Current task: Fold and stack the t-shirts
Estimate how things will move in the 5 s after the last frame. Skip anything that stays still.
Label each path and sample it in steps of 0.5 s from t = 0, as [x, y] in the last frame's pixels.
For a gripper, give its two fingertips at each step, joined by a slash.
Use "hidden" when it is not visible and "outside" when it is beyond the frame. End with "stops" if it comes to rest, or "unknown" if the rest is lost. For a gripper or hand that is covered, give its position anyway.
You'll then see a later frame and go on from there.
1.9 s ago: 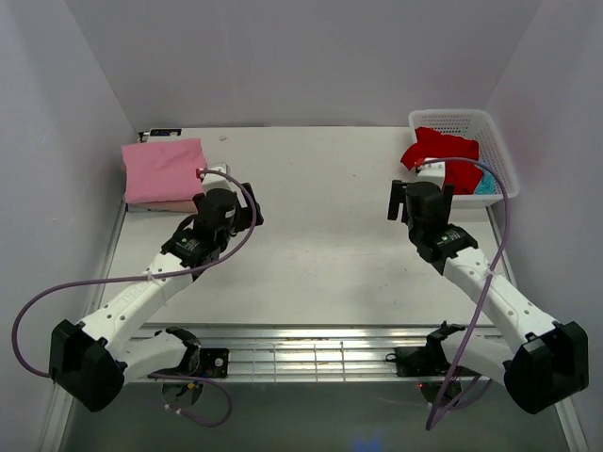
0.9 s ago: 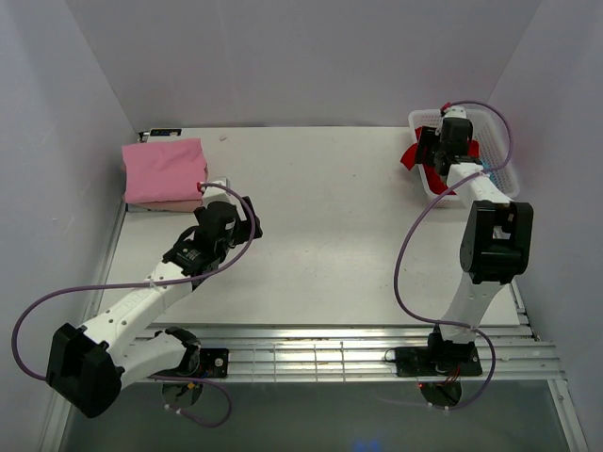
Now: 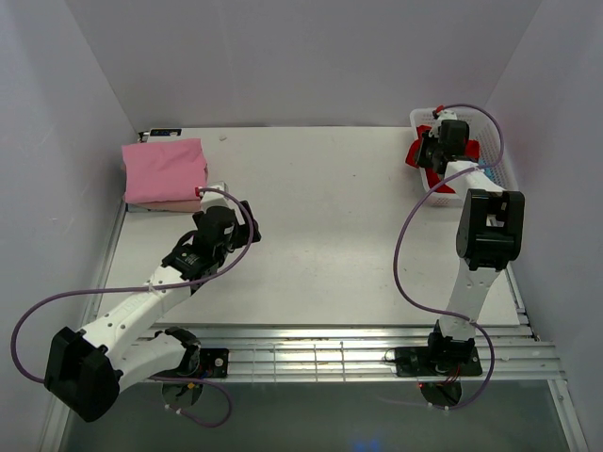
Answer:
red t-shirt: [445, 160] [443, 159] [442, 158] [413, 142] [344, 164] [312, 189] [336, 222] [379, 245] [379, 245] [379, 245] [371, 243]
robot's left gripper: [226, 229]/[256, 222] [227, 231]/[258, 224] [227, 234]/[257, 227] [229, 238]/[258, 231] [221, 238]/[250, 231] [213, 240]/[242, 231] [213, 243]/[241, 233] [219, 246]/[246, 237] [229, 244]/[256, 238] stops
robot's right gripper: [417, 155]/[422, 155] [416, 147]/[426, 148] [419, 146]/[420, 146] [389, 111]/[390, 111] [332, 86]/[333, 86] [319, 100]/[320, 100] [401, 177]/[403, 177] [373, 209]/[403, 206] [308, 248]/[326, 235] [303, 248]/[322, 235] [311, 240]/[312, 239]

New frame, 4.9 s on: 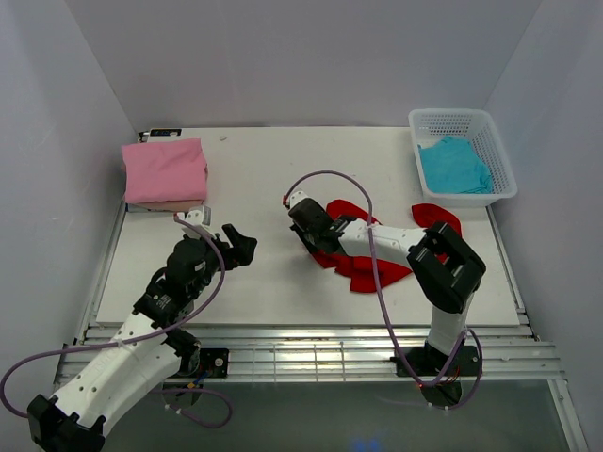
red t-shirt: [379, 245] [319, 226] [288, 216] [364, 243] [366, 244] [366, 244] [368, 245] [371, 246] [361, 241] [323, 215] [298, 200]
robot's left gripper: [228, 243]/[255, 238] [225, 242]/[252, 237] [220, 243]/[246, 236] [226, 251]/[253, 244] [230, 257]/[256, 250] [230, 256]/[257, 250] [229, 254]/[255, 248] [227, 255]/[254, 249] [225, 255]/[252, 249] [222, 254]/[249, 247] [220, 249]/[247, 242]
robot's right gripper: [312, 240]/[313, 239] [256, 187]/[256, 186] [370, 171]/[371, 171] [398, 212]/[416, 211] [332, 203]/[350, 196] [297, 223]/[311, 214] [291, 230]/[304, 221] [289, 229]/[299, 221] [292, 217]/[292, 217] [360, 83]/[361, 83] [373, 159]/[374, 159]

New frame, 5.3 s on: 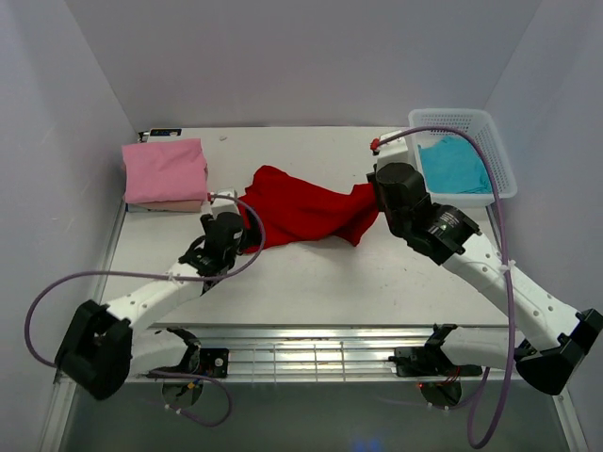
red t-shirt: [301, 209] [296, 212] [293, 213] [292, 214] [291, 215] [291, 215] [291, 212] [321, 202] [352, 213] [347, 285] [324, 284]
robot's left gripper: [227, 230]/[256, 225] [221, 192]/[246, 187] [231, 197]/[256, 193] [237, 201]/[245, 199] [231, 195]/[243, 192] [234, 195]/[237, 194] [223, 184]/[223, 184] [182, 159]/[182, 159] [137, 179]/[137, 179] [213, 188]/[213, 188] [216, 214]/[228, 210]
robot's right gripper: [387, 182]/[388, 182] [383, 202]/[384, 202] [377, 200]/[377, 199] [376, 200]/[377, 200] [375, 201]/[375, 201] [373, 202]/[374, 202] [378, 199]/[379, 199] [414, 140]/[415, 140] [593, 128]/[594, 128] [428, 124]/[429, 123] [381, 163]/[383, 162]

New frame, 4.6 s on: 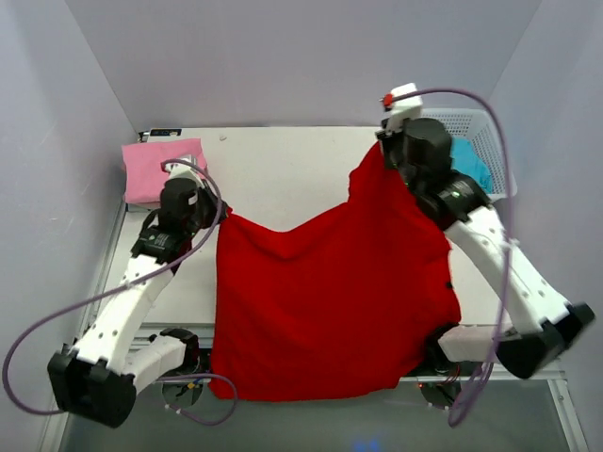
red t-shirt: [337, 294] [319, 281] [318, 281] [318, 281] [318, 281] [318, 281] [319, 279] [322, 275] [325, 271] stops
robot's left gripper: [224, 202]/[224, 202] [210, 210]/[226, 204] [247, 195]/[262, 192] [219, 212]/[236, 207] [216, 221]/[232, 216] [206, 226]/[222, 220] [193, 228]/[208, 221] [193, 227]/[208, 220] [207, 217]/[222, 210] [217, 205]/[231, 199] [222, 203]/[226, 201]
robot's right gripper: [389, 136]/[390, 135] [375, 159]/[385, 156] [380, 158]/[393, 154] [370, 175]/[382, 172] [374, 182]/[385, 180] [365, 185]/[375, 182] [370, 182]/[371, 182] [395, 183]/[395, 183] stops

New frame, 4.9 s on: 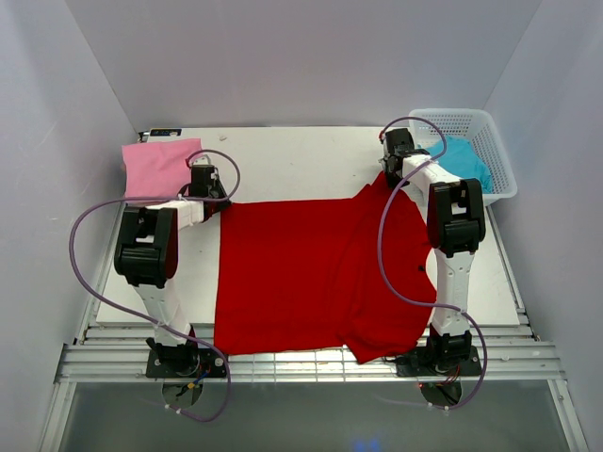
red t-shirt: [326, 269] [328, 255] [329, 242] [328, 240] [326, 251] [326, 255] stops
robot's left gripper: [220, 204]/[228, 200] [227, 193]/[227, 193] [228, 158]/[228, 158] [221, 174]/[221, 174] [217, 197]/[217, 197] [214, 218]/[214, 218] [196, 218]/[207, 212] [241, 206]/[245, 205] [247, 209]/[252, 207] stops
robot's right gripper: [398, 186]/[398, 186] [395, 181]/[396, 181] [402, 138]/[402, 138] [405, 171]/[405, 171] [408, 195]/[409, 194] [414, 217]/[415, 216] [406, 217]/[424, 216] [375, 194]/[386, 193] [367, 196]/[376, 195] [365, 202]/[372, 202] [366, 214]/[366, 214]

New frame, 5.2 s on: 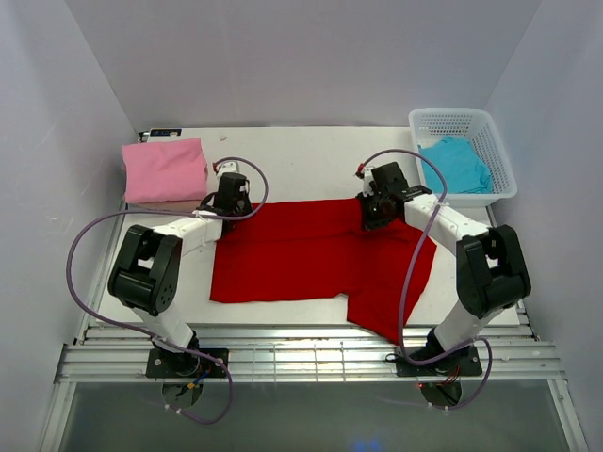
red t-shirt: [326, 256] [326, 258] [326, 258] [322, 250] [320, 239] [322, 222] stops
robot's left gripper: [245, 208]/[250, 207] [243, 212]/[249, 211] [245, 213]/[248, 212] [239, 206]/[239, 206] [237, 199]/[237, 199] [240, 186]/[240, 185] [240, 186]/[242, 185] [252, 197]/[261, 194] [327, 197]/[338, 197] [349, 199]/[360, 200] [352, 202]/[363, 203]
robot's right gripper: [363, 227]/[364, 227] [367, 254]/[371, 253] [380, 209]/[381, 208] [401, 212]/[401, 211] [399, 198]/[400, 198] [398, 183]/[399, 183] [395, 194]/[397, 194] [387, 201]/[397, 201] [390, 187]/[400, 187] [392, 186]/[402, 186] [397, 194]/[398, 194]

